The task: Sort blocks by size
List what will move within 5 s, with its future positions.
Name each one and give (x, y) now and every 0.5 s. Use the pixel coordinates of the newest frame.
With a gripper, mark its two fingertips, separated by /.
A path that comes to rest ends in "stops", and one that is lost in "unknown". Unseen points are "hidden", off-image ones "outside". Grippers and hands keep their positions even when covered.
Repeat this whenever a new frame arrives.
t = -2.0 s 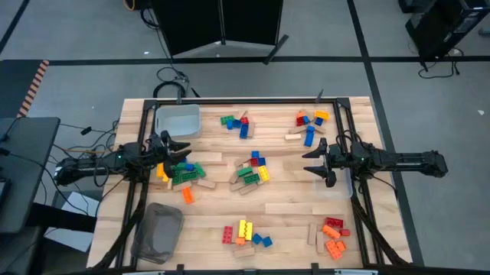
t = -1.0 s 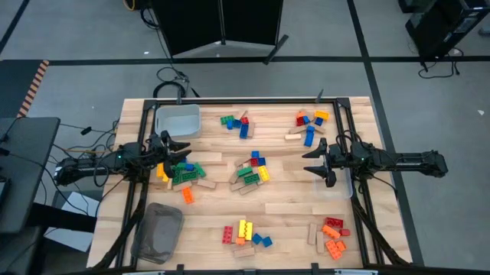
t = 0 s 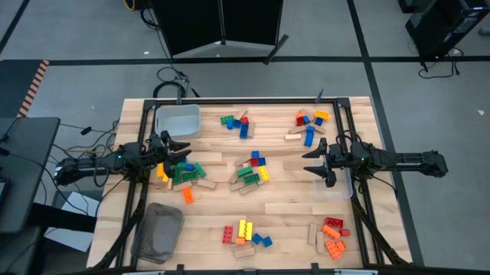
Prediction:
robot's left gripper: (191, 145)/(192, 152) (191, 145)/(192, 152) (191, 145)/(192, 152) (191, 145)/(192, 152) (191, 145)/(192, 152) (191, 145)/(192, 152) (189, 142)/(190, 148) (184, 135)/(185, 142) (186, 138)/(187, 145) (193, 147)/(194, 155) (201, 161)/(199, 169)

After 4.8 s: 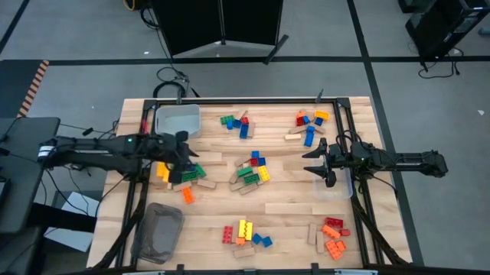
robot's left gripper: (199, 158)/(198, 166) (204, 164)/(201, 171) (204, 170)/(201, 177) (206, 170)/(202, 177) (207, 167)/(204, 174) (212, 146)/(215, 153) (204, 146)/(212, 153) (206, 149)/(214, 156) (203, 154)/(212, 160) (205, 158)/(211, 161) (207, 143)/(213, 147)

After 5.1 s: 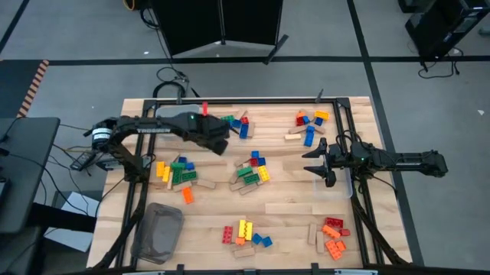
robot's left gripper: (202, 136)/(209, 140) (180, 118)/(186, 121) (181, 121)/(188, 122) (180, 120)/(188, 122) (182, 118)/(190, 120) (183, 117)/(191, 119) (182, 117)/(190, 119) (181, 119)/(190, 119) (183, 130)/(191, 133) (188, 136)/(194, 142) (186, 136)/(192, 143)
robot's right gripper: (303, 168)/(301, 156) (303, 168)/(301, 156) (303, 168)/(301, 156) (303, 168)/(301, 156) (303, 168)/(301, 156) (303, 168)/(301, 156) (304, 166)/(302, 154) (305, 167)/(302, 156) (305, 155)/(305, 143) (306, 121)/(312, 112) (304, 105)/(315, 102)

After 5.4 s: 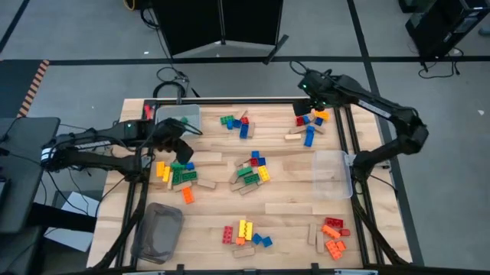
small blue brick: (305, 120) (305, 120) (305, 120) hidden hidden hidden (296, 120) (296, 120) hidden hidden hidden
small red brick: (299, 121) (299, 121) (299, 122) (298, 121) (293, 125) (290, 125) (290, 125) (290, 125) (289, 134) stops
robot's right gripper: (305, 109)/(316, 105) (302, 117)/(310, 114) (301, 123)/(308, 121) (301, 120)/(307, 118) (296, 122)/(302, 120) (291, 121)/(299, 119) (291, 120)/(300, 117) (289, 120)/(298, 117) (290, 126)/(299, 123) stops

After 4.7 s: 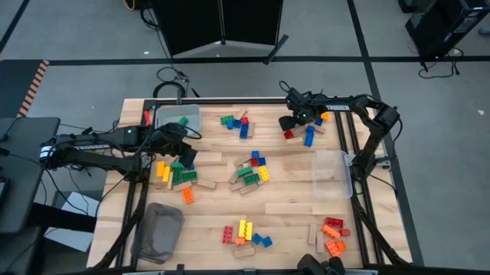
robot's left gripper: (192, 147)/(198, 152) (192, 147)/(198, 152) (192, 147)/(198, 152) (192, 147)/(198, 152) (192, 147)/(198, 152) (192, 146)/(198, 151) (191, 144)/(197, 149) (194, 142)/(199, 148) (199, 139)/(204, 145) (216, 155)/(221, 162) (219, 174)/(219, 184)
robot's right gripper: (289, 126)/(299, 123) (289, 125)/(298, 122) (284, 122)/(292, 119) (287, 124)/(291, 123) (294, 121)/(298, 120) (313, 139)/(317, 139) (321, 170)/(326, 169) (321, 179)/(326, 176) (323, 180)/(327, 175) (321, 178)/(325, 173) (320, 176)/(324, 171)

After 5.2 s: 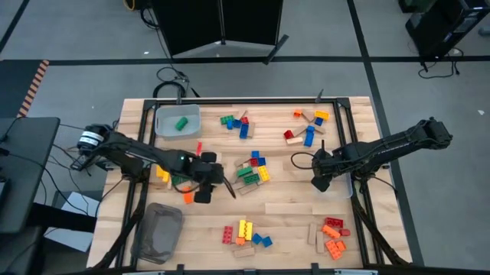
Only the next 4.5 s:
robot's left gripper: (217, 176)/(216, 186) (212, 178)/(210, 187) (209, 179)/(206, 188) (208, 181)/(208, 184) (207, 175)/(207, 179) (196, 192)/(198, 194) (172, 207)/(173, 210) (167, 212)/(166, 215) stops

